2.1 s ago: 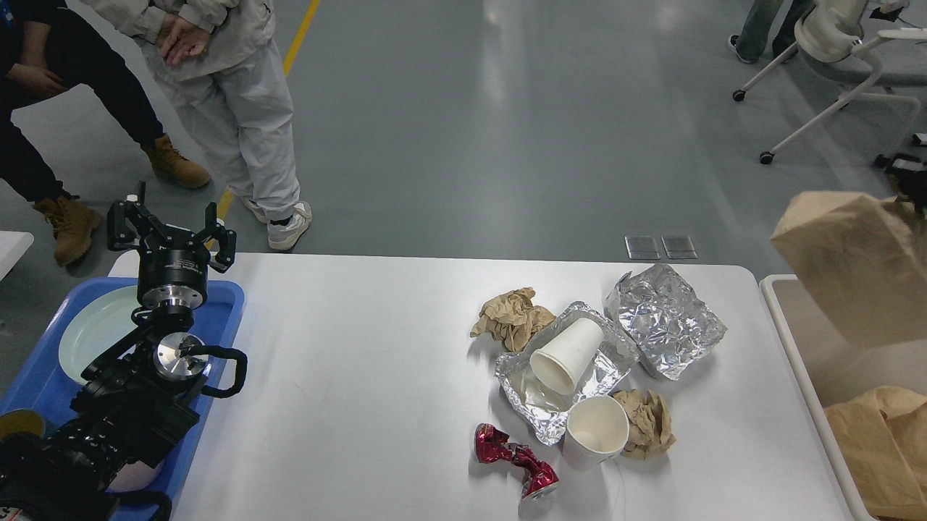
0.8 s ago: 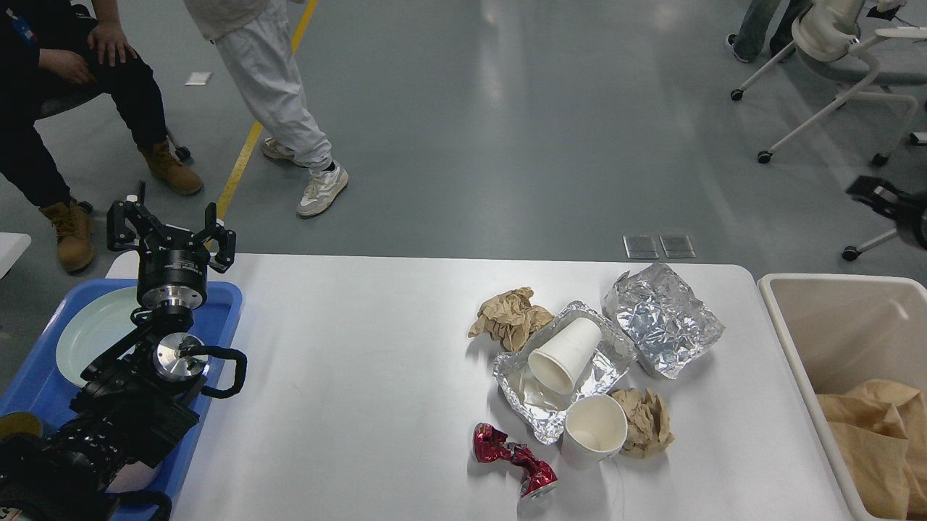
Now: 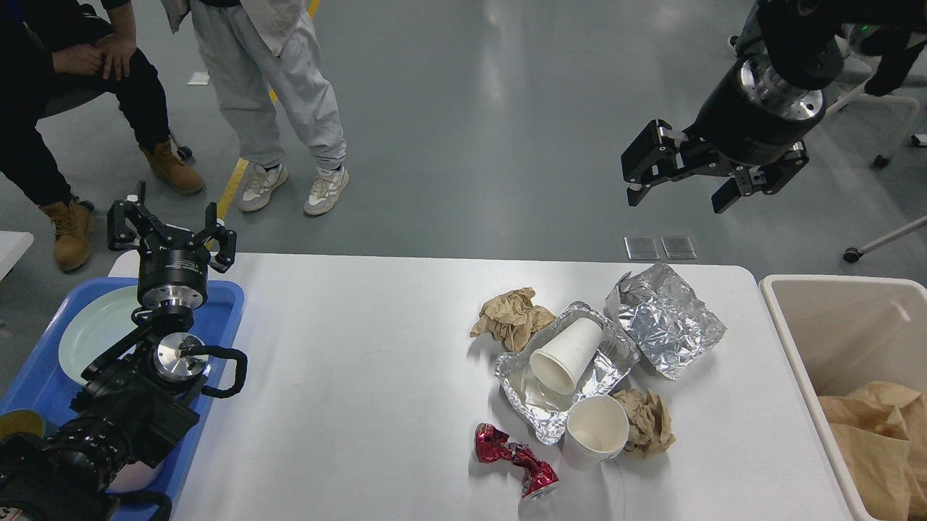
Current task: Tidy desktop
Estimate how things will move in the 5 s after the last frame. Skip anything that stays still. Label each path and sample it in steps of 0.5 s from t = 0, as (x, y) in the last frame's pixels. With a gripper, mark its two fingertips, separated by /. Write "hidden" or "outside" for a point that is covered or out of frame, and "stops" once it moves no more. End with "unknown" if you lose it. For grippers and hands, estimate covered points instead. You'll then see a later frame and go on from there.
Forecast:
crumpled foil sheet: (663, 320) (663, 320) (663, 320) (671, 327) (673, 295) (748, 171) (791, 195) (813, 317) (828, 392) (826, 381) (824, 375)
robot's right gripper: (631, 201)/(708, 206) (673, 300)/(730, 321) (689, 343)/(734, 364) (705, 366)/(705, 366) (715, 326)/(715, 326) (774, 180)/(774, 180) outside outside (864, 235)/(925, 273) (679, 235)/(748, 249) (616, 332)/(691, 343)

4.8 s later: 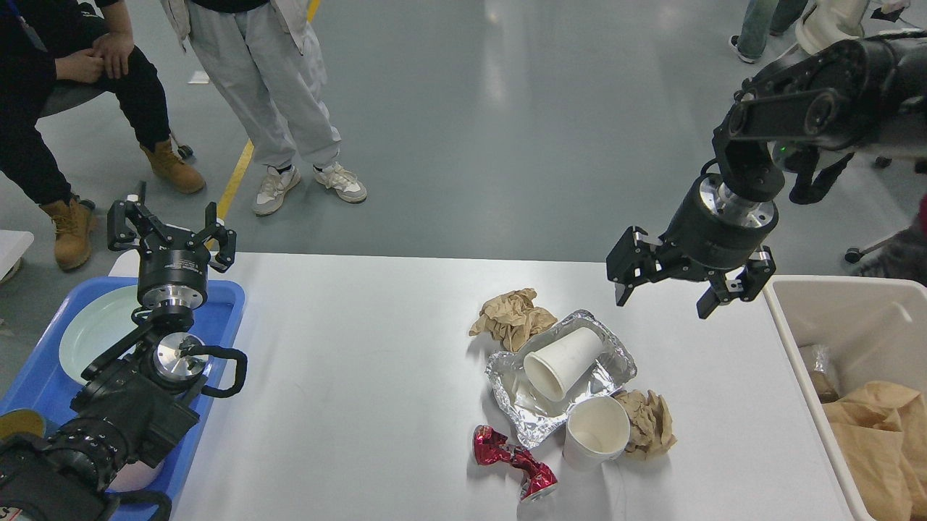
brown paper bag: (882, 447) (882, 447) (882, 447) (882, 447) (882, 447) (882, 447) (882, 447) (882, 447) (881, 440) (870, 423) (873, 427)
white paper cup: (595, 431) (595, 431) (595, 431) (604, 437) (618, 420) (634, 349) (705, 189) (884, 274) (832, 367) hidden hidden
robot's right gripper: (620, 301)/(694, 311) (624, 387)/(695, 401) (604, 435)/(664, 450) (627, 437)/(648, 443) (643, 455)/(643, 455) (657, 361)/(657, 361) (729, 202)/(729, 202) (898, 285)/outside (904, 355)/outside (820, 260)/(879, 296) (676, 268)/(741, 300)

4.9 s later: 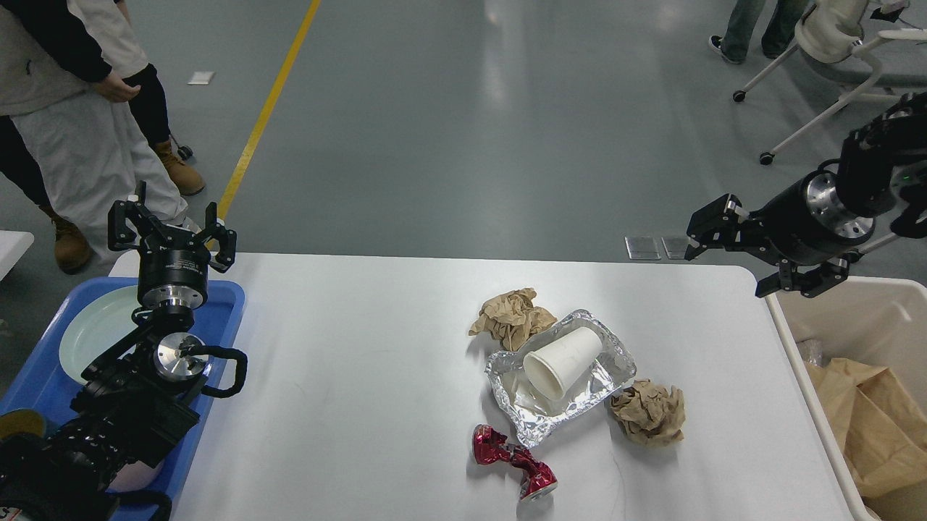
crumpled brown paper ball: (647, 414) (647, 414) (653, 415) (664, 417) (688, 383) (726, 234) (871, 300) (833, 341) (814, 346) stops
robot's right gripper: (686, 256)/(751, 288) (652, 369)/(710, 404) (636, 395)/(688, 431) (652, 411)/(675, 427) (684, 396)/(684, 396) (725, 240)/(725, 240) (858, 293)/(902, 334) (912, 345)/outside (790, 234)/(843, 270) (608, 180)/(670, 196) (531, 175)/(604, 188)

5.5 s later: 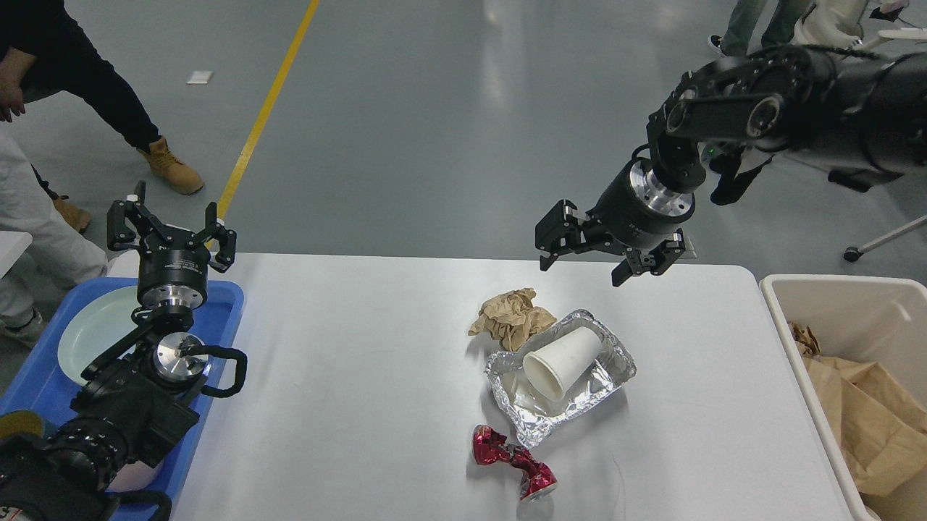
aluminium foil tray: (559, 378) (559, 378) (559, 378) (559, 378) (570, 386) (592, 380) (648, 259) (726, 145) (891, 309) (888, 473) (893, 493)
white paper cup: (562, 363) (562, 363) (562, 363) (562, 363) (566, 371) (583, 367) (627, 254) (696, 159) (888, 317) hidden hidden
robot's right gripper: (542, 260)/(607, 273) (544, 328)/(604, 341) (568, 387)/(625, 402) (590, 406)/(612, 414) (609, 411)/(609, 411) (635, 393)/(635, 393) (686, 310)/(686, 310) (765, 163)/(765, 163) outside outside (679, 243)/(738, 266)

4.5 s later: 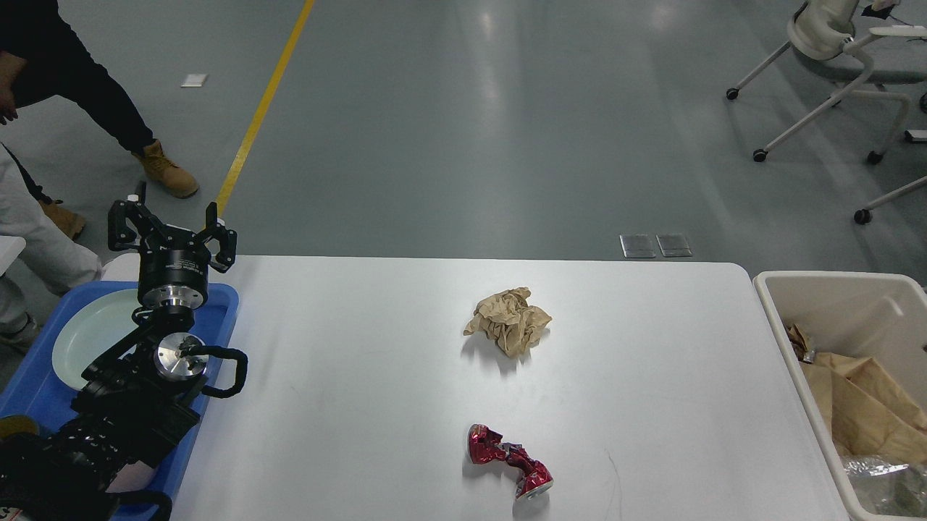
crushed red can: (510, 460) (516, 462) (514, 460) (514, 460) (514, 460) (514, 460) (514, 460) (524, 443) (578, 352) (634, 257) (812, 260)
robot's right gripper: (924, 347)/outside (652, 243)/(711, 262) (548, 275)/(617, 284) (528, 287)/(585, 299) (488, 321)/(542, 336) (499, 447)/(559, 442) (502, 469)/(555, 448) (526, 458)/(534, 455) (546, 440)/(546, 440) (630, 268)/(630, 268) (810, 230)/(810, 230)

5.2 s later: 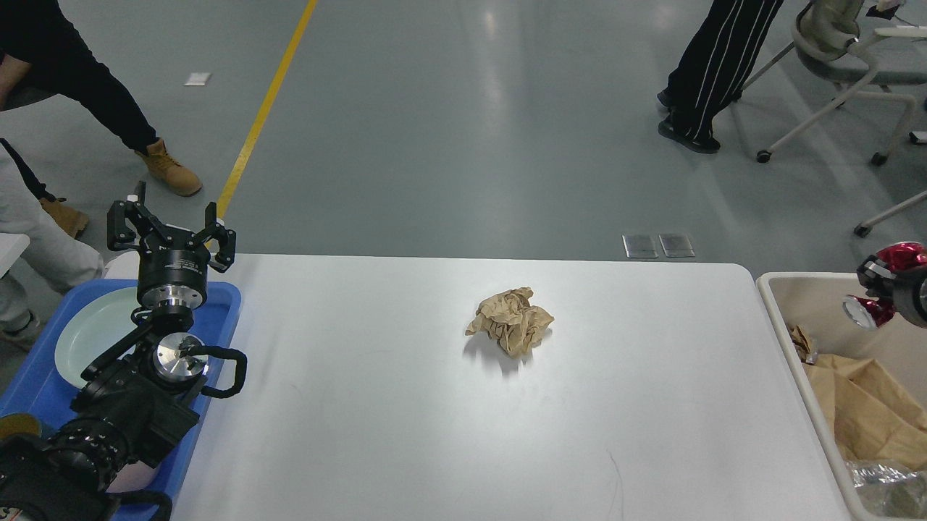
crushed red can: (886, 284) (896, 357) (875, 398) (853, 439) (850, 437) (850, 437) hidden hidden (850, 437) (850, 437) hidden
crumpled brown paper ball: (513, 321) (513, 321) (513, 321) (513, 321) (513, 321) (513, 322) (511, 323) (508, 323) (507, 321) (508, 341) (516, 359)
robot's right gripper: (862, 280)/(919, 321) (893, 351)/outside (728, 264)/(772, 302) (542, 193)/(589, 224) (501, 288)/(546, 321) (505, 305)/(543, 342) (504, 302)/(536, 341) (505, 313)/(529, 344) (502, 333)/(508, 341) (484, 369)/(484, 369) (543, 364)/(543, 364)

